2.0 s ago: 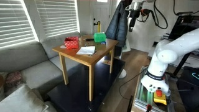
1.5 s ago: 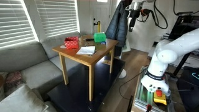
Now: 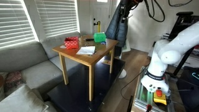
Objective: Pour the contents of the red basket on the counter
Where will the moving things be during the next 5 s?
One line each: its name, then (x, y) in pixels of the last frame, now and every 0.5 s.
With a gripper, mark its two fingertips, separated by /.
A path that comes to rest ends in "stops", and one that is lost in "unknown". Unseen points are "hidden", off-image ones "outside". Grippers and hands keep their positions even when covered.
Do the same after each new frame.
gripper: (119, 21)/(122, 23) (108, 19)/(112, 23) (97, 23)/(101, 27) (96, 23)/(100, 27) (92, 24)/(96, 28) (81, 27)/(84, 31) (72, 31)/(75, 35) (69, 35)/(70, 39) (70, 40)/(71, 43) (72, 43)/(73, 44) (74, 41)/(74, 41)

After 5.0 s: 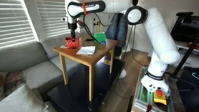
red woven basket: (72, 42) (72, 36) (71, 30) (72, 29) (75, 31) (75, 31) (75, 32) (74, 31) (73, 29) (73, 28) (72, 26)
gripper: (74, 41)/(74, 41) (74, 33)/(74, 33) (74, 26)/(74, 26) (75, 27)/(75, 27) (80, 28)/(80, 28) (81, 28)/(81, 28) (80, 29)/(80, 28) (79, 28)/(79, 28) (78, 25)/(78, 24) (78, 25)/(78, 25) (76, 20)/(76, 19)

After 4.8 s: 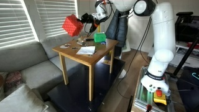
red woven basket: (73, 26) (70, 26) (72, 32) (74, 36) (72, 38) (69, 34) (68, 34) (68, 37) (69, 41) (69, 43) (69, 43)
gripper: (77, 22)/(78, 21) (74, 23)/(74, 22) (74, 30)/(74, 30) (76, 35)/(76, 35) (75, 37)/(75, 38) (71, 35)/(71, 35) (70, 35)/(71, 35) (69, 37)/(70, 38) (73, 40)/(73, 40) (73, 36)/(75, 38) (79, 26)/(83, 28)

